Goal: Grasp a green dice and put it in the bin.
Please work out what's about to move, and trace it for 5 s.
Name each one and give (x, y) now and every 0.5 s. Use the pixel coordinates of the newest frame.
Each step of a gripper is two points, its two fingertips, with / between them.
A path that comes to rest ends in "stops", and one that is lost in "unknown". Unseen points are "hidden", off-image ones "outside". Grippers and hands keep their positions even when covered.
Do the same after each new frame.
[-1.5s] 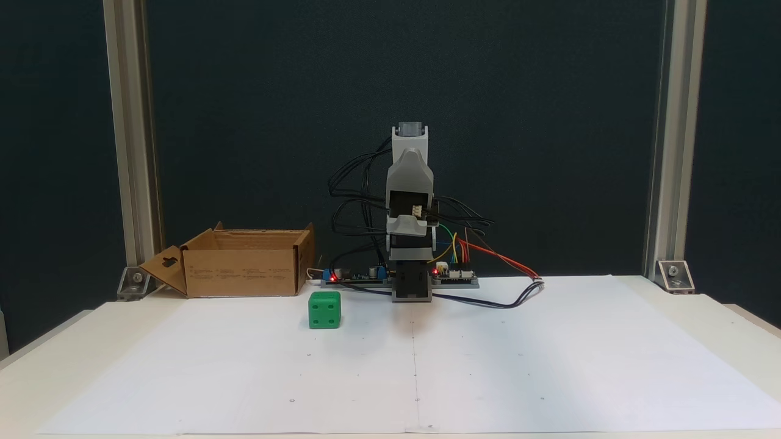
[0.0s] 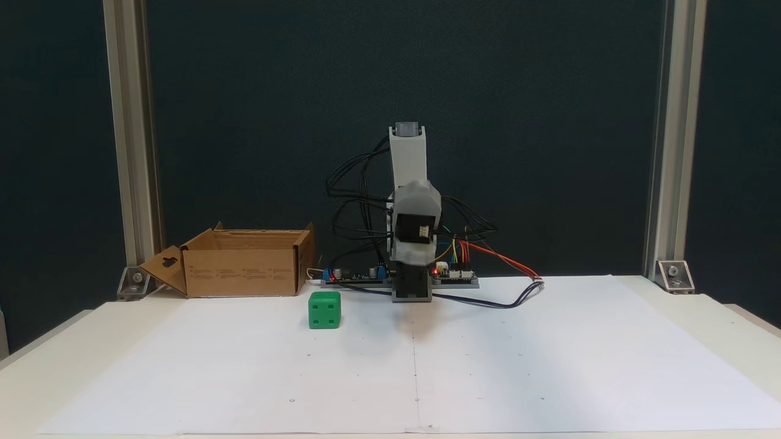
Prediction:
grey robot gripper: (420, 182)/(420, 190) (404, 192)/(408, 212) (389, 203)/(395, 235) (366, 227)/(390, 229) (354, 218)/(370, 221) (339, 232)/(354, 228) (334, 235)/(347, 231) (330, 243)/(342, 239) (325, 252)/(338, 247) (326, 255)/(337, 251) (332, 256)/(339, 252)

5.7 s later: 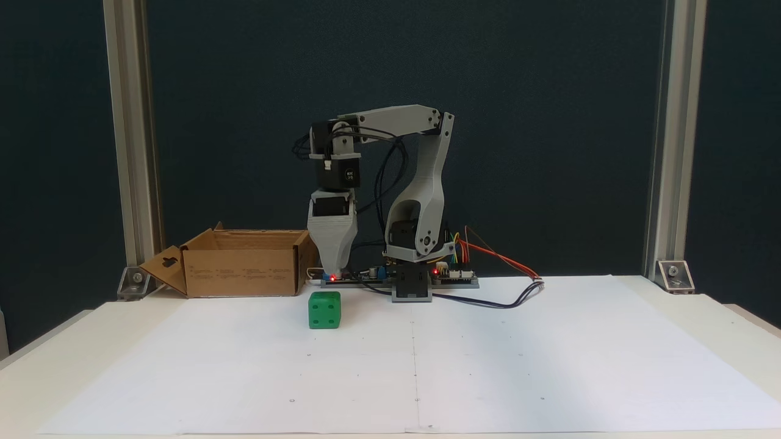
grey robot gripper: (332, 274)/(340, 267) (330, 285)/(339, 277) (324, 300)/(334, 290) (321, 310)/(332, 299) (319, 318)/(331, 307) (318, 322)/(331, 311) (320, 322)/(331, 311) (315, 323)/(330, 311) (319, 330)/(331, 317) stops

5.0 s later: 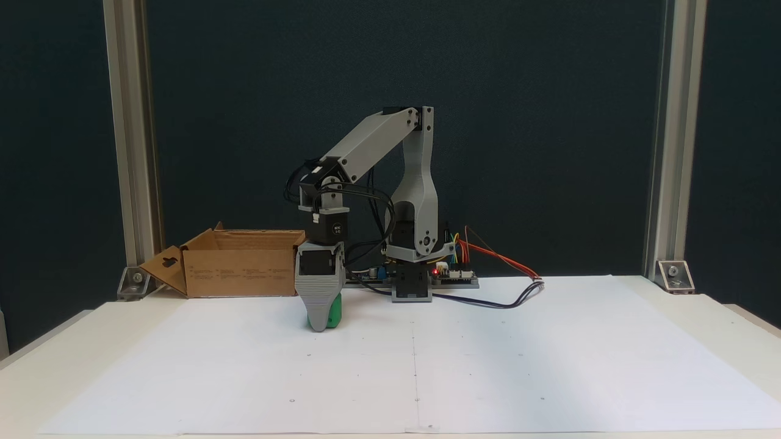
green dice: (325, 310) (306, 264) (287, 218) hidden hidden hidden hidden hidden hidden hidden hidden
grey robot gripper: (317, 330)/(328, 317) (289, 280)/(312, 274) (260, 229)/(296, 232) (240, 210)/(283, 218) (226, 213)/(273, 224) (215, 207)/(266, 225) (257, 181)/(297, 220) (416, 200)/(412, 247) (412, 199)/(412, 262) (414, 229)/(413, 282) (414, 186)/(414, 195)

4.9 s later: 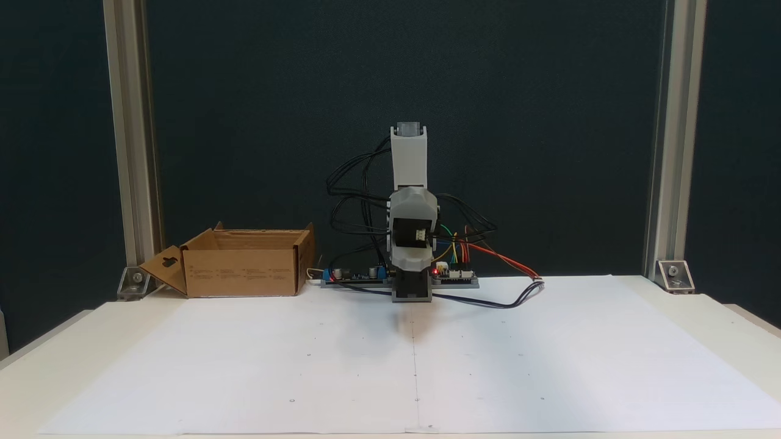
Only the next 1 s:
grey robot gripper: (414, 189)/(414, 199) (415, 173)/(415, 182) (411, 172)/(411, 180)

